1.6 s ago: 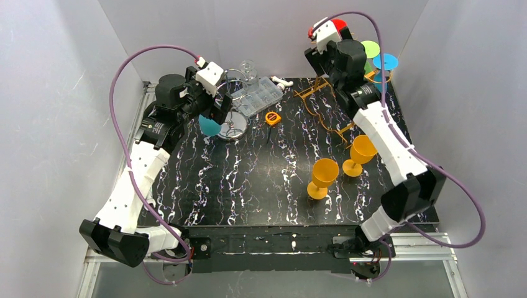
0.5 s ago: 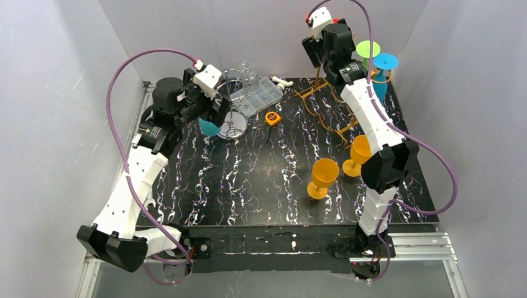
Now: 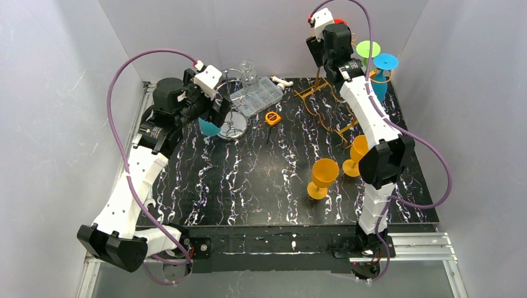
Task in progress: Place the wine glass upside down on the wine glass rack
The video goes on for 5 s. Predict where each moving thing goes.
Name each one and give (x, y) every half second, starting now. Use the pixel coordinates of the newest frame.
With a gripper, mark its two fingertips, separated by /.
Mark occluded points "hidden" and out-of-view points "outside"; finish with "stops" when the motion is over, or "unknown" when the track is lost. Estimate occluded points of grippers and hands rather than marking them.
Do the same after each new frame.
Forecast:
red wine glass: (335, 44) (326, 53) (317, 62) stops
orange wine glass: (323, 178) (323, 178) (323, 178) (323, 178) (323, 178) (323, 178) (323, 178) (323, 178) (307, 165) (281, 145) (268, 140)
gold wire glass rack: (346, 89) (343, 93) (341, 97) stops
green wine glass: (363, 64) (359, 70) (355, 76) (351, 79) stops
blue wine glass: (380, 79) (377, 83) (375, 87) stops
robot's left gripper: (208, 89)/(230, 107) (208, 89)/(230, 106) (207, 88)/(230, 106) (207, 86)/(229, 104) (206, 86)/(228, 104) (202, 96)/(224, 113) (193, 108)/(216, 125) (192, 114)/(216, 130) (192, 117)/(216, 134) (205, 127)/(227, 140) (226, 137)/(240, 142)
robot's right gripper: (322, 52)/(342, 44) (325, 53)/(335, 47) (320, 61)/(329, 55) (316, 75)/(323, 67) (313, 71)/(336, 56) (315, 94)/(341, 87) (315, 156)/(334, 153) (304, 178)/(321, 174) (311, 176)/(312, 176) (291, 147)/(291, 147) (267, 128)/(267, 128)

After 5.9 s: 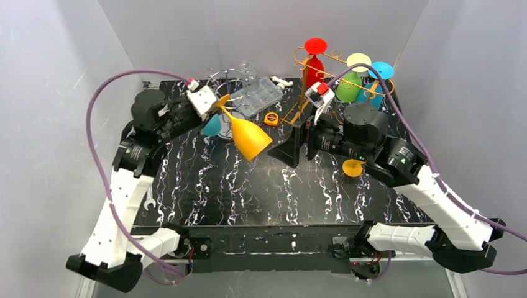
orange wine glass: (245, 132) (249, 138) (253, 144) (265, 138) (280, 127) (290, 102) (290, 89) (296, 88) (306, 90) (315, 92) (315, 93)
robot's left gripper: (221, 107)/(221, 107) (224, 108)/(224, 108) (229, 111)/(229, 111) (218, 90)/(232, 121) (218, 99)/(231, 129) (224, 102)/(235, 131) (230, 99)/(240, 128) (232, 101)/(241, 129) (230, 101)/(239, 129) (237, 103)/(245, 131) (239, 102)/(247, 130)
robot's right gripper: (268, 150)/(285, 136) (237, 159)/(248, 145) (230, 161)/(238, 149) (262, 144)/(281, 136) (280, 125)/(302, 124) (290, 96)/(312, 99) (286, 88)/(307, 92) (289, 93)/(310, 97) (301, 93)/(323, 98) (311, 95)/(332, 103) (311, 96)/(331, 103)

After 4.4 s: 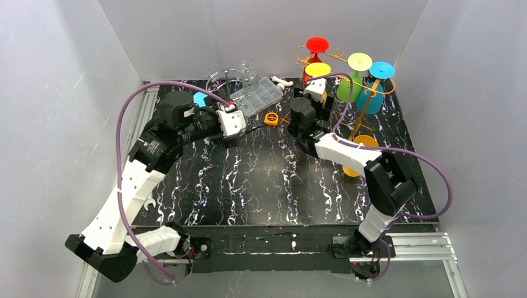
orange wine glass: (360, 155) (360, 155) (360, 155) (360, 155) (360, 155) (360, 155) (360, 155) (360, 155) (350, 155) (317, 126) (283, 114)
robot's left gripper: (233, 103)/(242, 131) (238, 102)/(246, 130) (239, 102)/(247, 130) (240, 102)/(247, 130) (240, 101)/(247, 130) (231, 97)/(243, 126) (221, 110)/(238, 135) (225, 109)/(243, 131) (220, 111)/(239, 133) (218, 120)/(237, 140) (228, 117)/(247, 134)
robot's right gripper: (310, 94)/(330, 101) (311, 96)/(331, 103) (311, 97)/(331, 104) (308, 96)/(331, 105) (305, 99)/(328, 106) (291, 118)/(319, 119) (331, 154)/(359, 153) (359, 144)/(378, 147) (348, 147)/(357, 148) (343, 144)/(343, 144) (322, 101)/(322, 101)

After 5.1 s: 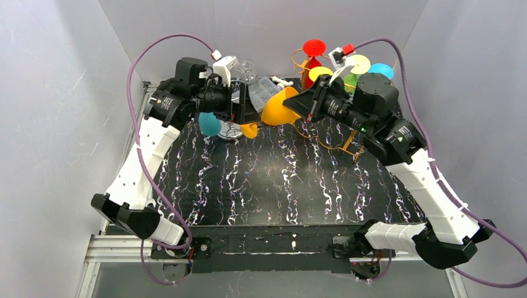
orange wine glass: (273, 112) (276, 106) (271, 112) (260, 118) (258, 138) (255, 139) (273, 135) (323, 135) (349, 125) (360, 121) (363, 119)
robot's left gripper: (242, 113)/(260, 119) (240, 117)/(248, 118) (244, 115)/(245, 115) (231, 96)/(231, 96) (240, 109)/(240, 109) (242, 106)/(242, 106) (235, 88)/(244, 121) (234, 96)/(242, 129) (238, 100)/(245, 131) (243, 99)/(249, 129) (249, 101)/(252, 130)
robot's right gripper: (286, 100)/(286, 100) (284, 98)/(284, 98) (279, 104)/(279, 104) (283, 150)/(302, 141) (256, 150)/(272, 139) (246, 166)/(258, 151) (267, 159)/(280, 149) (319, 153)/(339, 150) (342, 136)/(362, 140) (348, 132)/(367, 139) (346, 131)/(365, 138)

